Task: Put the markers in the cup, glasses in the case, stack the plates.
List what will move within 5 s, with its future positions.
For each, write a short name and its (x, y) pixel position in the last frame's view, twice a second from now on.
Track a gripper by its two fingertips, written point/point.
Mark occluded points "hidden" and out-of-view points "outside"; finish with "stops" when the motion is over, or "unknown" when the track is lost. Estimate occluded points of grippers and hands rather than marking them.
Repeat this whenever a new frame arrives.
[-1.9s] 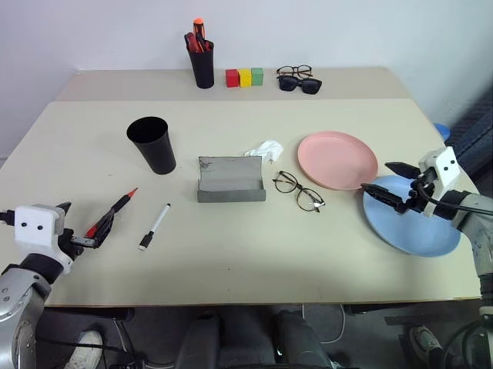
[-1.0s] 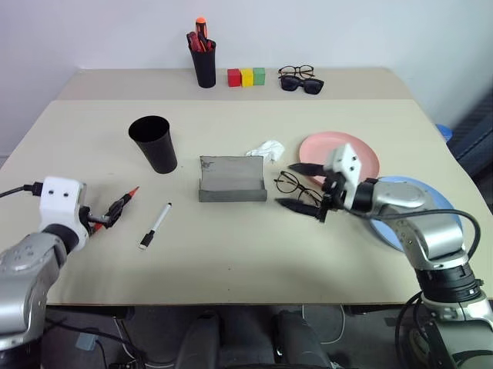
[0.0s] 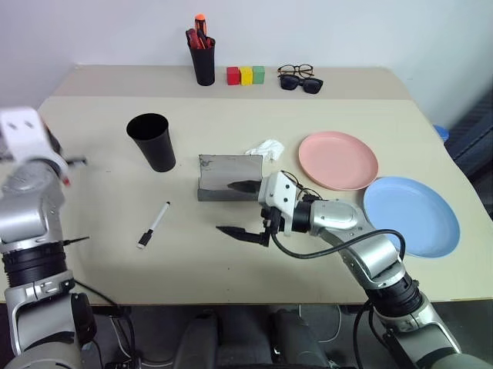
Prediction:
red and black pen: (54, 150) (102, 123) (149, 119) hidden (159, 143) stops
white marker with black cap: (154, 226) (154, 226) (154, 226) (154, 226) (151, 227) (156, 229) (126, 120) hidden hidden hidden hidden
left gripper: (49, 132)/(43, 131) (100, 109)/(94, 108) (148, 96)/(129, 95) (166, 112)/(123, 100) (183, 200)/(142, 188) (167, 221)/(154, 216) (126, 96)/(119, 94) (149, 100)/(136, 93) (189, 144)/(169, 131) (229, 188)/(202, 169) (232, 194)/(223, 187)
right gripper: (216, 227)/(227, 185) (213, 182)/(234, 149) (210, 145)/(240, 120) (215, 152)/(241, 123) (229, 203)/(240, 162) (233, 220)/(241, 177) (213, 187)/(230, 146) (224, 184)/(242, 145) (245, 192)/(260, 153) (265, 199)/(278, 161) (292, 218)/(306, 183)

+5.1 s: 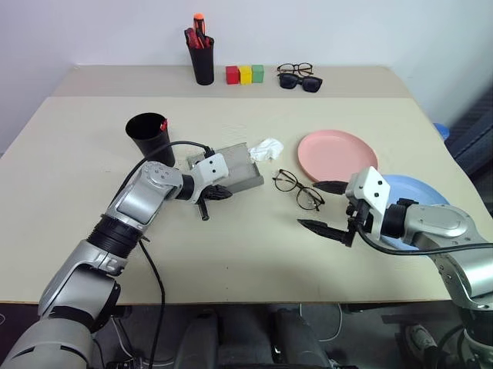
gray glasses case: (226, 172) (230, 204) (228, 204) (228, 204) (216, 207) stops
round thin-framed glasses: (299, 191) (299, 191) (299, 191) (297, 189) (246, 176) (210, 208) (210, 208) (210, 208) (210, 208) (212, 201) (200, 192)
left gripper: (233, 194)/(227, 189) (229, 226)/(224, 218) (212, 216)/(206, 202) (197, 214)/(189, 202) (170, 212)/(160, 202) (161, 213)/(149, 204) (163, 210)/(152, 201) (147, 204)/(135, 196) (148, 205)/(136, 197) (152, 204)/(140, 196) (155, 204)/(143, 196)
right gripper: (297, 220)/(312, 184) (301, 212)/(320, 184) (289, 195)/(306, 178) (299, 194)/(303, 188) (243, 168)/(248, 165) (206, 201)/(208, 198) (210, 203)/(211, 199) (202, 214)/(204, 181) (208, 215)/(215, 203) (209, 206)/(212, 200) (197, 198)/(198, 190)

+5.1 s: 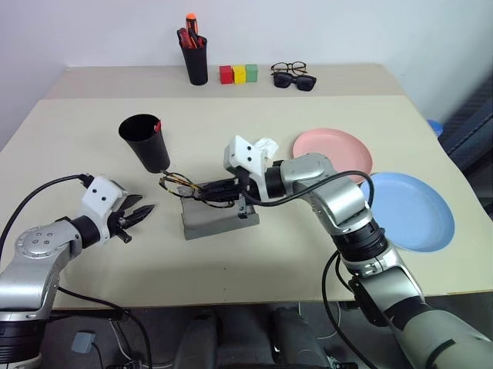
gray glasses case: (217, 208) (217, 208) (216, 208) (215, 208) (215, 208) (215, 208) (215, 208) (211, 209) (206, 211) (208, 212) (213, 212)
round thin-framed glasses: (197, 191) (220, 204) (246, 214) (268, 221) (268, 221) (268, 221) (266, 221) (270, 216) (226, 204) (207, 211) (217, 220)
left gripper: (155, 204)/(143, 196) (160, 205)/(148, 197) (165, 207)/(154, 198) (169, 208)/(159, 198) (171, 208)/(160, 199) (172, 210)/(161, 200) (171, 211)/(161, 202) (175, 217)/(166, 206) (158, 222)/(149, 212) (147, 225)/(136, 215) (159, 206)/(149, 198)
right gripper: (194, 197)/(195, 188) (221, 204)/(225, 196) (250, 206)/(257, 198) (283, 202)/(293, 190) (274, 213)/(286, 203) (265, 222)/(278, 214) (261, 220)/(269, 215) (267, 216)/(272, 212) (227, 206)/(230, 199) (210, 213)/(211, 206) (221, 210)/(220, 197)

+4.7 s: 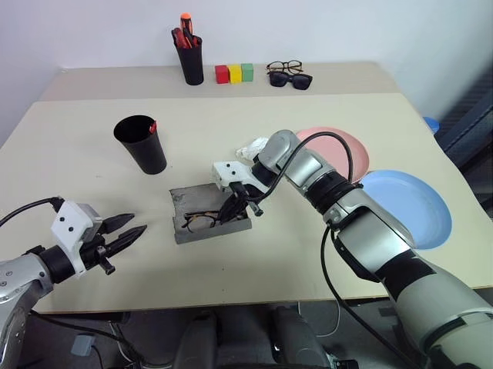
gray glasses case: (210, 212) (215, 211) (219, 211) (215, 218) (213, 238) stops
crumpled white tissue: (262, 150) hidden (262, 150) (262, 150) (262, 150) (258, 150) (256, 151) (255, 153) (259, 170) (263, 176) (265, 179)
pink plate: (335, 158) (335, 158) (335, 158) (335, 158) (335, 158) (335, 158) (335, 158) (335, 158) (336, 157) (338, 154) (346, 136)
left gripper: (147, 225)/(136, 215) (166, 193)/(158, 187) (192, 163)/(187, 160) (213, 188)/(208, 183) (213, 218)/(208, 212) (190, 200)/(186, 196) (174, 190)/(170, 187) (175, 187)/(171, 184) (180, 186)/(176, 183) (185, 185)/(181, 182) (194, 182)/(190, 179)
right gripper: (218, 221)/(219, 215) (222, 203)/(220, 185) (238, 209)/(236, 181) (270, 214)/(280, 189) (283, 194)/(295, 173) (263, 168)/(271, 152) (259, 156)/(264, 146) (263, 156)/(266, 150) (279, 171)/(282, 166) (309, 176)/(313, 169) (332, 171)/(333, 161)

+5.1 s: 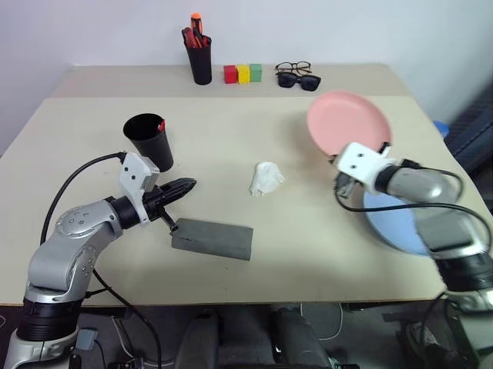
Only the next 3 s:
crumpled white tissue: (265, 179) (265, 179) (265, 179) (264, 180) (302, 180) (392, 209) (391, 211)
pink plate: (349, 128) (392, 189) (409, 213) stops
left gripper: (196, 181)/(193, 178) (209, 181)/(205, 178) (206, 183)/(202, 180) (190, 184)/(186, 182) (190, 184)/(186, 181) (192, 184)/(188, 182) (136, 184)/(132, 182)
right gripper: (334, 166)/(334, 157) (367, 218)/(375, 192) (328, 205)/(341, 184) (287, 188)/(292, 178) (311, 178)/(314, 173) (397, 200)/(404, 192) (373, 165)/(391, 149)

